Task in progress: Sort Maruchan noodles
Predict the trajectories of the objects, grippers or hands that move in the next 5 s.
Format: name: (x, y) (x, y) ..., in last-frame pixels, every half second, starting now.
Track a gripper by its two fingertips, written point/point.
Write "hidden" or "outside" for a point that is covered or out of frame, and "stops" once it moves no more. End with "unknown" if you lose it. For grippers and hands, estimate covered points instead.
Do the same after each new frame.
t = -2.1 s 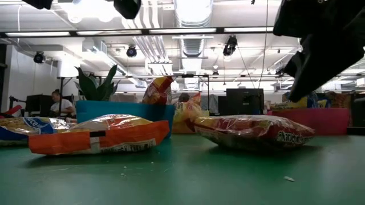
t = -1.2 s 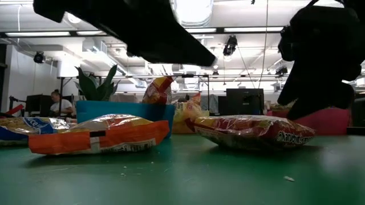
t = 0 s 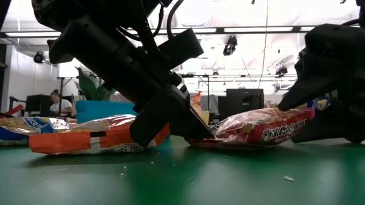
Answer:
red ramen packet: (252, 128) (244, 126) (237, 126) (224, 99) (211, 71) (194, 49) (159, 51) (139, 88) (135, 107) (133, 111) (132, 113)
robot's left gripper: (208, 134)/(209, 137) (209, 134)/(210, 136) (210, 132)/(212, 134) (211, 131)/(213, 133) (172, 62)/(171, 64) outside outside outside outside stops
robot's right gripper: (283, 111)/(295, 142) (251, 99)/(262, 131) (236, 109)/(249, 138) (237, 112)/(243, 127) (228, 77)/(231, 87) (205, 38)/(209, 46) (163, 38)/(169, 41) (139, 74)/(146, 73) (134, 100)/(141, 96) (132, 101)/(145, 95) (157, 64)/(171, 59)

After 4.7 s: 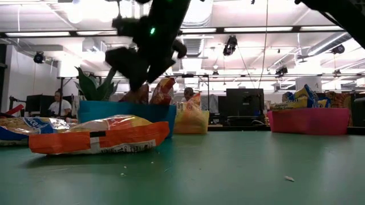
orange ramen packet: (101, 136) (101, 136) (101, 136) (101, 136) (101, 136) (98, 134) (93, 128) (90, 125) (100, 109) (158, 59) (203, 56)
robot's left gripper: outside outside outside (70, 50)/(64, 49) (49, 131)/(42, 133) (54, 146)/(48, 149) (58, 151)/(52, 154) (58, 151)/(51, 154) (44, 122)/(36, 123) outside outside
robot's right gripper: (138, 91)/(152, 84) (175, 51)/(187, 51) (239, 59)/(245, 62) (196, 47)/(211, 77) (162, 89)/(181, 116) (137, 113)/(158, 135) (98, 101)/(119, 132) (97, 110)/(107, 126) (102, 106)/(103, 107) (159, 31)/(159, 32) (204, 42)/(204, 43)

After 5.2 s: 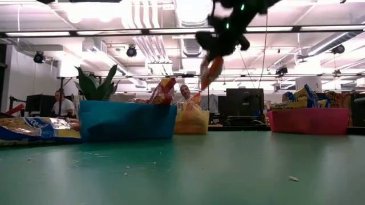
orange ramen packet: (211, 72) (202, 79) (196, 85) (189, 91) (186, 95) (186, 98) (186, 100) stops
robot's left gripper: outside (133, 18)/(133, 19) (135, 25)/(135, 26) (136, 24)/(135, 26) (136, 24)/(135, 26) (135, 25)/(135, 27) stops
robot's right gripper: (211, 61)/(211, 61) (201, 68)/(202, 68) (182, 78)/(182, 78) (181, 95)/(181, 95) (180, 84)/(180, 84) (184, 97)/(184, 96) (184, 97)/(184, 97) (184, 90)/(184, 89) (187, 92)/(187, 92) (191, 107)/(191, 107) (190, 92)/(190, 92)

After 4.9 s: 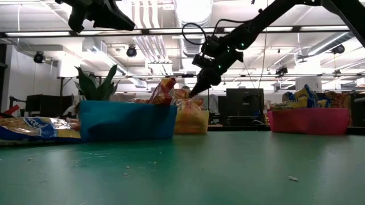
robot's left gripper: (134, 27)/(134, 28) (134, 29)/(133, 30) (134, 29)/(133, 30) (133, 29)/(133, 31) (133, 30)/(132, 31) (133, 30)/(132, 31) (127, 39)/(127, 40) (106, 50)/(105, 49) outside outside (2, 125)/outside
robot's right gripper: (191, 94)/(191, 94) (191, 83)/(191, 83) (179, 92)/(179, 92) (177, 99)/(177, 99) (175, 97)/(175, 97) (176, 96)/(176, 96) (188, 71)/(188, 71) (201, 65)/(201, 65) (206, 60)/(206, 60) (209, 64)/(209, 64) (207, 70)/(207, 70)

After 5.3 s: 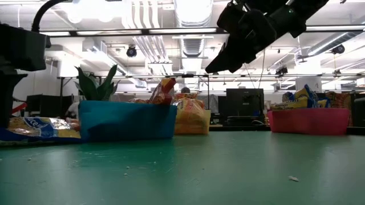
blue ramen packet: (31, 132) (30, 132) (76, 122) (87, 125) (91, 128) (99, 130) (106, 132) (106, 132) (105, 133) (104, 131) (102, 129)
robot's left gripper: outside outside (118, 85)/(118, 85) (115, 100)/(111, 102) (107, 89)/(91, 95) (38, 112)/(24, 115) (63, 127)/(58, 128) (74, 108)/(69, 109) (70, 131)/(66, 133) (70, 135)/(66, 137) (75, 131)/(71, 132)
robot's right gripper: (207, 70)/(207, 70) (208, 70)/(208, 70) (218, 59)/(218, 59) (225, 55)/(225, 56) (223, 57)/(223, 57) (231, 102)/(231, 102) (193, 113)/(195, 117) (157, 99)/(174, 122) (140, 113)/(161, 140) (125, 104)/(143, 134) (107, 119)/(121, 138)

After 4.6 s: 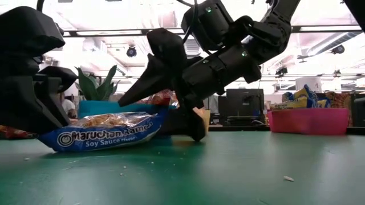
blue ramen packet: (103, 131) (101, 128) (111, 125) (153, 110) (219, 86) (271, 117) (281, 126) (281, 126) (270, 127) (266, 128) (254, 129)
robot's left gripper: (71, 134)/(67, 136) (75, 130)/(71, 132) (56, 116)/(50, 118) outside outside outside outside outside outside outside (166, 6)/(165, 6)
robot's right gripper: (122, 106)/(140, 135) (109, 120)/(120, 135) (120, 126)/(121, 128) (154, 91)/(154, 91) (206, 53)/(206, 53) (284, 52)/(284, 52) (274, 62)/(274, 62) (281, 119)/(281, 119) (268, 121)/(268, 121) (272, 108)/(272, 108) (239, 126)/(239, 126)

